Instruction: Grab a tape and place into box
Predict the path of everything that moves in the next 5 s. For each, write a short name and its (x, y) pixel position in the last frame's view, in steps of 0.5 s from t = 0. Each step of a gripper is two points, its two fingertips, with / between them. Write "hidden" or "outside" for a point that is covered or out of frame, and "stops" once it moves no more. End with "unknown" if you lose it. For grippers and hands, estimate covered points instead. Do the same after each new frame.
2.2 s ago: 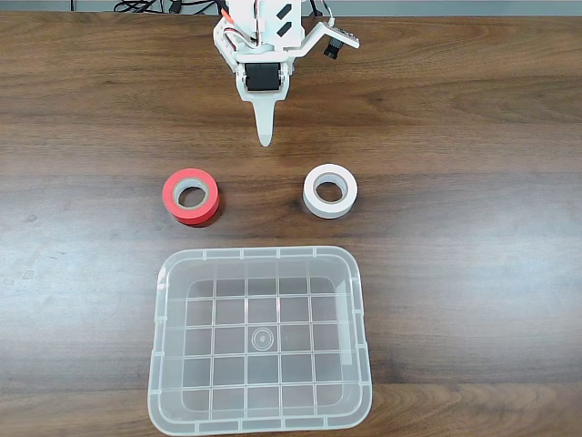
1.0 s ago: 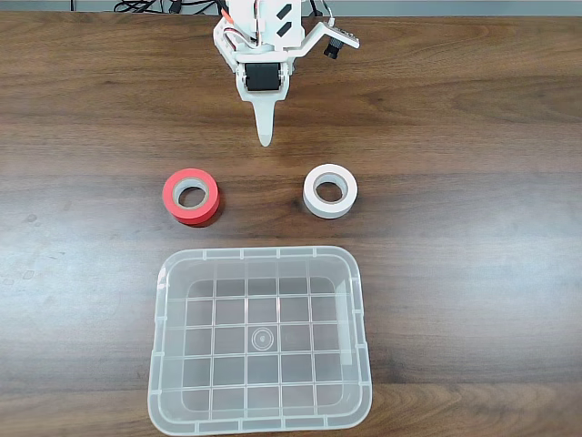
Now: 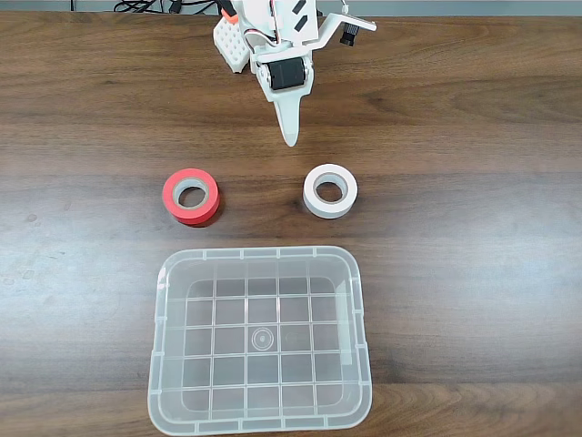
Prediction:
white tape roll: (330, 191) (330, 191) (330, 191) (330, 191) (330, 191) (330, 191) (330, 191) (323, 179) (317, 167) (310, 155) (296, 248)
gripper: (290, 148)/(290, 148) (293, 145)/(293, 145) (310, 132)/(310, 132) (332, 170)/(332, 170) (332, 201)/(332, 201) (339, 201)/(353, 226) (336, 197)/(351, 223) (338, 198)/(341, 203) (329, 188)/(332, 193) (319, 171)/(323, 176) (306, 275)/(310, 282)

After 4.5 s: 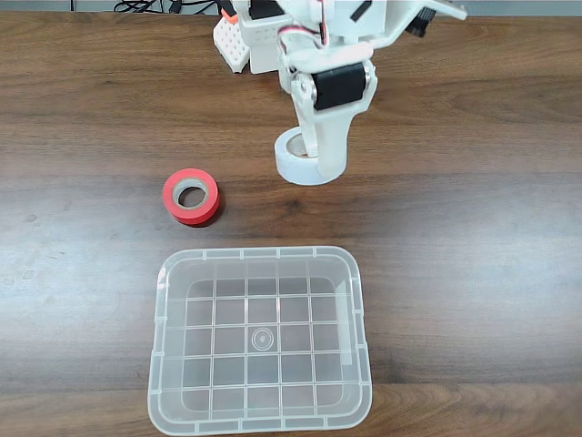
white tape roll: (310, 155) (296, 248) (283, 325) (277, 348) stops
gripper: (319, 171)/(323, 176) (306, 275)/(310, 282) (285, 326)/(288, 333) (262, 328)/(268, 355) (262, 306)/(267, 333) (259, 223)/(259, 224) (262, 76)/(262, 76) (273, 119)/(274, 119) (273, 143)/(273, 143) (267, 145)/(267, 145) (267, 145)/(267, 145)

